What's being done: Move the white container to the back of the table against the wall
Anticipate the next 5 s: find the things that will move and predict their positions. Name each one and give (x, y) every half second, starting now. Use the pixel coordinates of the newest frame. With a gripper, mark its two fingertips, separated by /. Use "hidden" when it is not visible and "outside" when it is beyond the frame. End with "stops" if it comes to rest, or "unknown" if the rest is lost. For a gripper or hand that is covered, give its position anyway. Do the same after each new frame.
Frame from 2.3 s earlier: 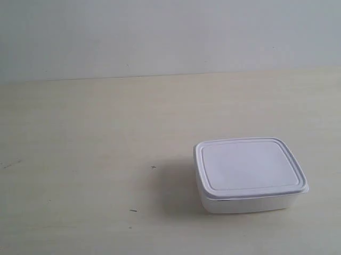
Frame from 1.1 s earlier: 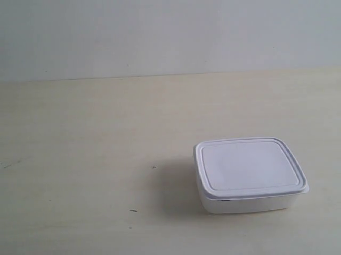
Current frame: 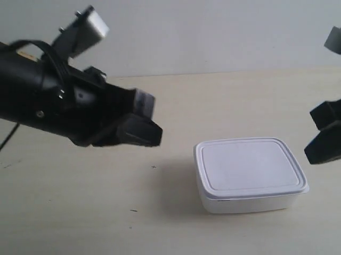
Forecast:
white lidded container: (250, 175) (250, 175) (250, 175) (249, 174) (247, 168) (245, 163) (242, 153) (241, 145) (239, 137) (235, 127) (231, 116)
robot's left gripper: (162, 138)/(163, 138) (226, 225)/(226, 225) (233, 233)/(233, 233) (234, 230)/(235, 230) (237, 219)/(237, 219) (231, 200)/(232, 200) (225, 182)/(225, 182) (232, 177)/(232, 177) (219, 161)/(219, 161) (211, 149)/(211, 149) (214, 137)/(215, 137)
robot's right gripper: (309, 157)/(309, 157) (310, 237)/(310, 237) (301, 243)/(301, 243) (295, 214)/(295, 214) (293, 216)/(293, 216) (286, 197)/(286, 197) (278, 177)/(278, 177) (275, 169)/(276, 169) (270, 168)/(270, 168) (260, 154)/(261, 154) (253, 138)/(253, 138)

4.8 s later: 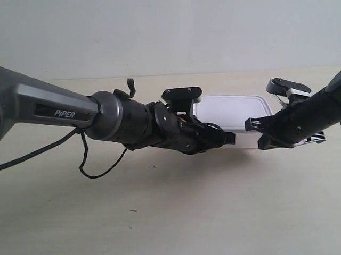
white lidded container: (233, 122) (230, 112) (228, 104) (227, 98) (226, 92) (224, 88) (222, 84) (219, 80) (217, 77) stops
robot's left gripper: (212, 143)/(213, 143) (210, 129)/(210, 129) (210, 124)/(210, 124) (211, 112)/(211, 112) (207, 105)/(207, 105) (203, 100)/(204, 100) (204, 103)/(205, 103) (205, 104)/(205, 104) (195, 101)/(195, 101) stops
robot's right gripper: (258, 146)/(258, 146) (250, 134)/(250, 134) (245, 124)/(245, 124) (240, 119)/(240, 119) (237, 108)/(237, 108) (233, 108)/(233, 108) (229, 103)/(229, 103) (218, 96)/(218, 97) (212, 90)/(212, 90) stops

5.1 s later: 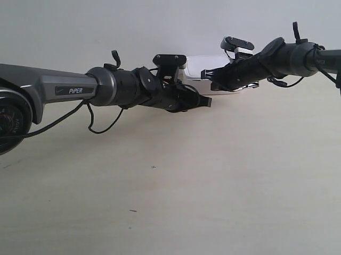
robot's left gripper: (194, 102)/(195, 102) (195, 103)/(195, 103) (197, 110)/(197, 110) (206, 98)/(206, 98) (181, 79)/(182, 79) (45, 13)/(46, 13) outside outside outside outside outside
robot's right gripper: (212, 88)/(212, 88) (212, 89)/(212, 89) (211, 97)/(211, 97) (217, 89)/(217, 89) (253, 73)/(253, 73) (338, 90)/(338, 90) outside outside outside outside outside

